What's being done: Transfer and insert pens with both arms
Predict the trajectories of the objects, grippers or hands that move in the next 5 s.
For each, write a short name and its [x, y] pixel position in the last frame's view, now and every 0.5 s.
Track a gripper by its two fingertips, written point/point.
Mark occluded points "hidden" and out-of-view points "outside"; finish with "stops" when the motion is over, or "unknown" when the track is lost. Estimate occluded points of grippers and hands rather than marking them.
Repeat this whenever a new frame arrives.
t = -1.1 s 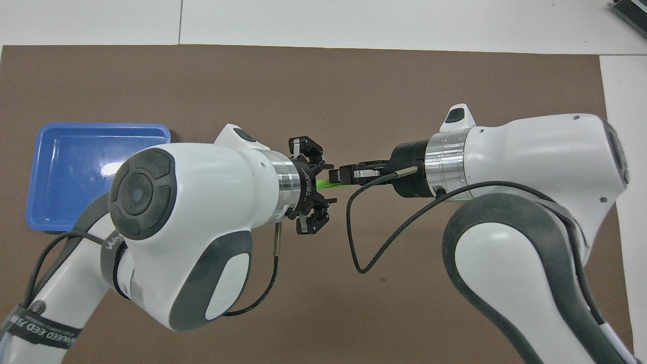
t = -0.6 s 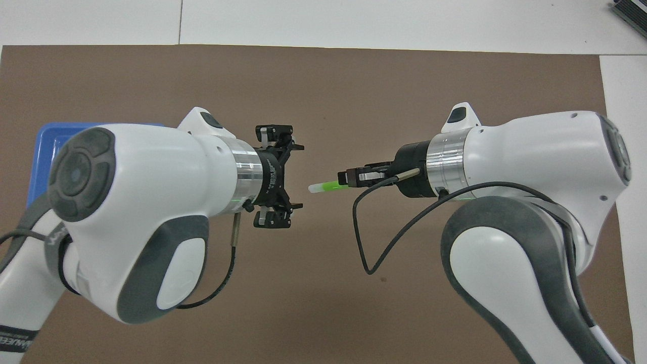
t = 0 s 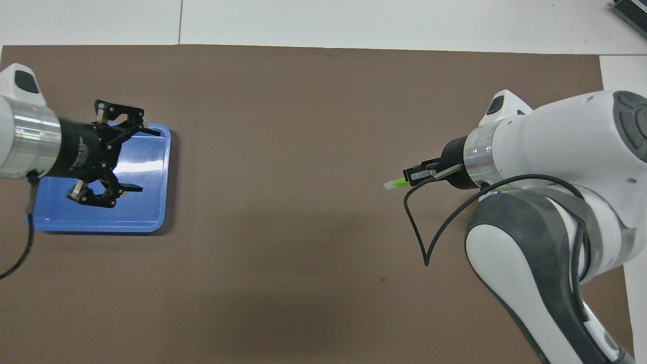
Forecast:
green pen: [406, 181] [458, 177] [499, 175] [512, 182] [506, 190] [503, 194] [502, 198] stops
robot's left gripper: [149, 134]/[133, 185] [67, 165]/[28, 201] [69, 173]/[20, 199] [66, 179]/[9, 192] [69, 188]/[12, 198] [64, 179]/[7, 189] [65, 174]/[8, 183] [66, 169]/[10, 178] stops
robot's right gripper: [419, 172]/[411, 175] [475, 166]/[466, 170] [522, 160]/[513, 164] [533, 166]/[524, 170] [525, 175]/[517, 178] [521, 177]/[513, 181] [521, 181]/[509, 186] [538, 173]/[500, 189] [556, 163]/[515, 179] [595, 149]/[546, 166] [601, 142]/[551, 160]

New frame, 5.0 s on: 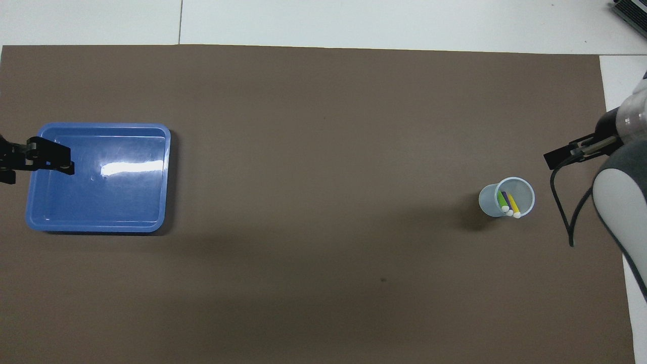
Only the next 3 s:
robot's right gripper: [603, 142]/[553, 160] [637, 140]/[581, 156] [642, 140]/[587, 155] [630, 140]/[577, 154] [634, 142]/[581, 155] [633, 139]/[580, 152] [645, 135]/[589, 148]

